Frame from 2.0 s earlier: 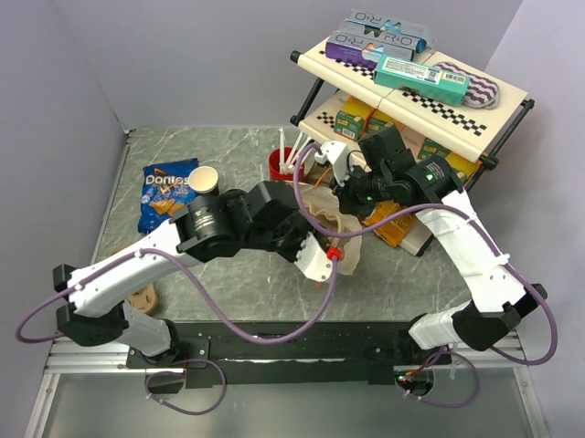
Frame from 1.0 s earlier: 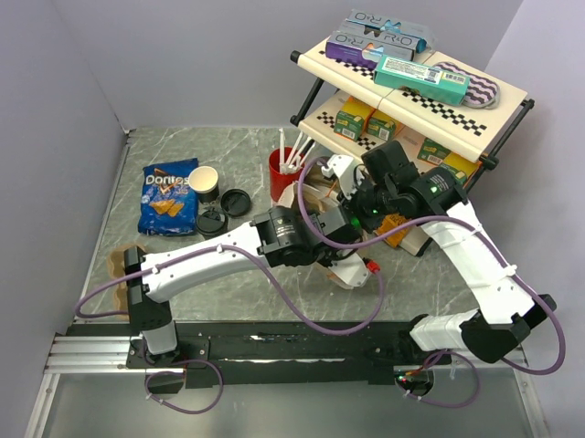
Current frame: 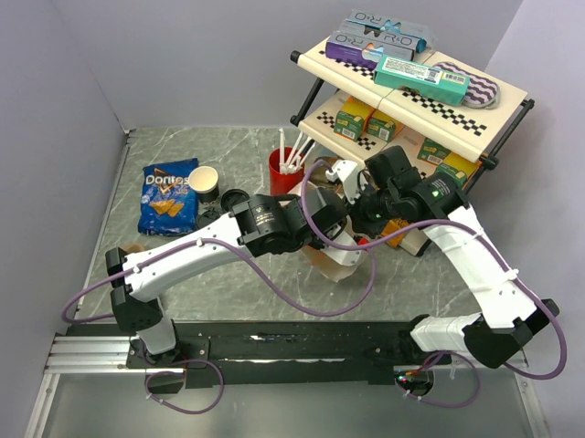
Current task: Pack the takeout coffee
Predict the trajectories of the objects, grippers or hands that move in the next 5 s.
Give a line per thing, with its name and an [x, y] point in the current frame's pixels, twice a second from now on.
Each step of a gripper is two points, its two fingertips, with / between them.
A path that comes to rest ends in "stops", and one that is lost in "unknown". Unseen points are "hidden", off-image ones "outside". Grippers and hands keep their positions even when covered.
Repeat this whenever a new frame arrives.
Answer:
paper bag with orange handles: [324, 231] [327, 230] [329, 234] [323, 238] [319, 240] [310, 243] [306, 247] [306, 244] [307, 243] [306, 242] [302, 239]
brown cardboard cup carrier: hidden hidden [333, 249] [328, 252] [324, 254] hidden [306, 252] stops
robot's left gripper: [311, 208]/[309, 212] [312, 214]/[312, 214] [308, 209]/[305, 242] [329, 219]/[325, 233] [308, 243]/[302, 253] [317, 235]/[307, 250] [313, 258]/[297, 276] [322, 253]/[311, 269] [328, 248]/[321, 261] [326, 250]/[326, 250] [321, 240]/[314, 254]
robot's right gripper: [355, 228]/[355, 228] [354, 230]/[354, 230] [352, 231]/[352, 231] [349, 231]/[349, 231] [346, 227]/[346, 227] [338, 234]/[338, 234] [334, 237]/[334, 237] [330, 233]/[330, 233] [328, 235]/[328, 235] [330, 232]/[330, 232] [329, 228]/[329, 228]

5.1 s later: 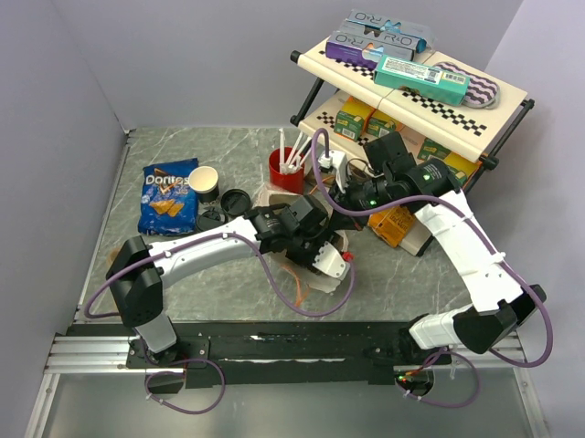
paper bag with orange handles: [301, 238] [300, 237] [301, 240] [301, 243] [302, 247] [304, 250] [301, 257] [301, 258] [307, 245] [312, 236] [311, 232]
brown cardboard cup carrier: [304, 247] [304, 247] [304, 251] [304, 254] [304, 260] [304, 262] [302, 265] [302, 266] [313, 253] hidden hidden
robot's left gripper: [320, 237]/[311, 255] [314, 237]/[306, 253] [316, 246]/[306, 267] [310, 240]/[299, 267] [306, 241]/[298, 260] [314, 247]/[301, 269] [320, 255]/[310, 275] [321, 261]/[316, 272] [309, 243]/[304, 254] [303, 231]/[298, 241] [303, 229]/[297, 240]
robot's right gripper: [328, 227]/[328, 227] [328, 226]/[328, 226] [331, 230]/[331, 230] [331, 232]/[331, 232] [330, 234]/[330, 234] [327, 239]/[327, 239] [326, 243]/[326, 243] [325, 247]/[325, 247] [331, 236]/[331, 236] [333, 230]/[333, 230] [335, 230]/[335, 230]

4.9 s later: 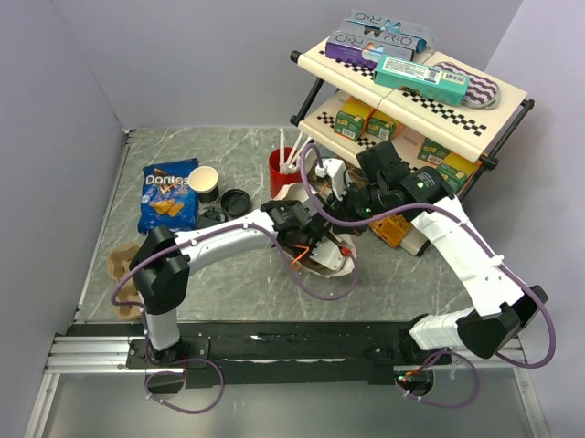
paper bag with orange handles: [313, 232] [304, 231] [300, 231] [305, 235] [313, 233] [321, 231] [329, 228] [334, 232] [332, 237] [338, 231] [342, 230]
brown cardboard cup carrier: hidden hidden hidden hidden hidden hidden [336, 231] [341, 236] [345, 242] [352, 239] [354, 238]
robot's left gripper: [301, 232]/[296, 240] [304, 222]/[292, 251] [305, 225]/[299, 258] [314, 229]/[307, 262] [322, 231]/[317, 263] [324, 232]/[321, 262] [328, 239]/[328, 239] [330, 241]/[330, 241] [324, 248]/[324, 248] [334, 246]/[334, 247] [333, 252]/[333, 252]
robot's right gripper: [333, 231]/[333, 231] [335, 224]/[335, 224] [325, 207]/[325, 207] [331, 202]/[331, 202] [330, 210]/[335, 200] [328, 209]/[342, 187] [332, 209]/[346, 184] [338, 208]/[353, 184] [332, 205]/[345, 191] [330, 193]/[338, 190] [332, 201]/[341, 190]

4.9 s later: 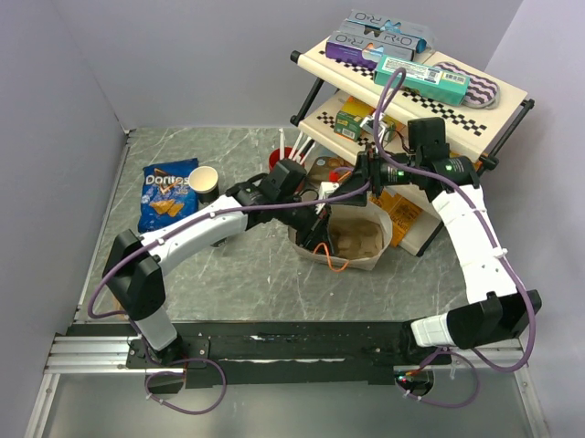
paper bag with orange handles: [342, 231] [341, 228] [344, 224] [349, 221] [349, 219] [350, 219] [351, 217] [353, 217] [361, 224] [346, 229] [331, 242]
brown cardboard cup carrier: [354, 239] [356, 235] [356, 230] [356, 226] [352, 222] [356, 224] [358, 226] [358, 230] hidden hidden hidden
robot's left gripper: [333, 253]/[333, 253] [322, 237]/[322, 237] [311, 205]/[311, 205] [303, 195]/[303, 195] [293, 193]/[293, 193] [267, 180]/[277, 214] [302, 201]/[300, 240] [324, 210]/[322, 220] [326, 216]/[326, 216] [318, 213]/[318, 213] [304, 218]/[304, 218]
robot's right gripper: [331, 199]/[341, 189] [331, 198]/[342, 192] [341, 184]/[359, 178] [340, 184]/[355, 179] [337, 177]/[347, 172] [339, 176]/[350, 171] [339, 180]/[350, 175] [339, 183]/[350, 178] [346, 177]/[364, 167] [331, 205]/[342, 178] [332, 211]/[342, 187]

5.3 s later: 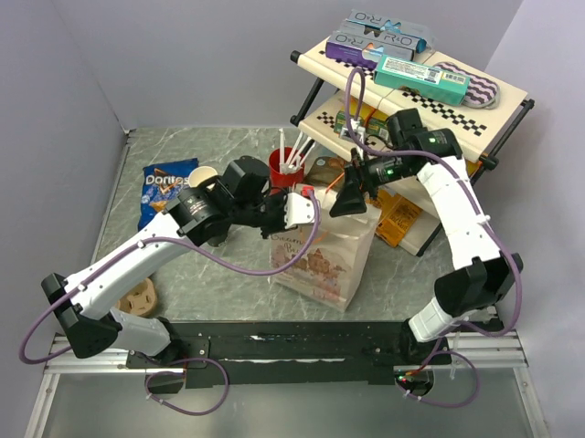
paper bag with orange handles: [324, 249] [321, 246] [319, 244] [319, 241] [321, 238] [320, 239] [318, 245] [321, 244] [306, 222] [300, 219] [299, 219]
robot's left gripper: [301, 222]/[301, 222] [296, 225]/[296, 225] [294, 228]/[294, 228] [293, 228]/[293, 228] [293, 227]/[293, 227] [292, 226]/[292, 226] [285, 217]/[285, 217] [273, 219]/[273, 219] [265, 216]/[265, 216] [268, 220]/[268, 220] [267, 220]/[267, 220]
robot's right gripper: [330, 214]/[336, 198] [327, 216]/[333, 202] [328, 216]/[334, 200] [322, 207]/[330, 188] [325, 206]/[339, 183] [330, 212]/[341, 181] [345, 240]/[345, 208] [357, 235]/[352, 200] [360, 236]/[354, 199] [358, 262]/[350, 229] [355, 263]/[347, 229]

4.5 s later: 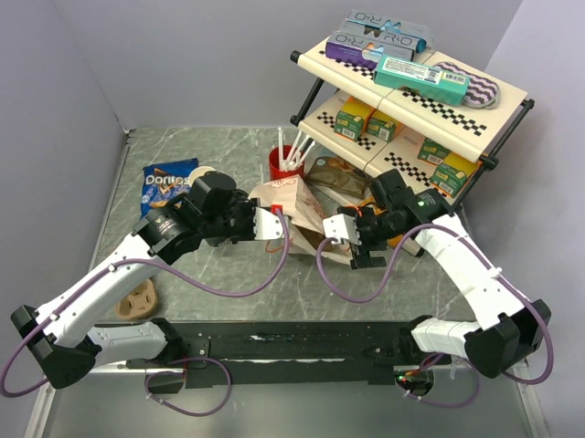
paper bag with orange handles: [300, 219] [299, 219] [298, 219] [296, 220] [297, 221] [295, 222] [293, 223] [291, 224] [291, 224] [292, 223] [292, 210]
robot's left gripper: [268, 221]/[268, 221] [266, 219]/[266, 219] [265, 216]/[265, 216] [262, 218]/[262, 218] [260, 217]/[260, 217] [258, 214]/[258, 214] [262, 210]/[271, 235] [248, 153]/[266, 188] [280, 159]/[293, 185] [302, 156]/[302, 156] [289, 133]/[289, 133]
robot's right gripper: [358, 264]/[350, 230] [353, 262]/[346, 227] [351, 277]/[339, 241] [361, 275]/[352, 241] [369, 269]/[359, 236] [373, 275]/[364, 241] [344, 267]/[349, 230] [321, 226]/[332, 188] [297, 235]/[295, 197] [290, 202]/[290, 202] [302, 182]/[302, 182]

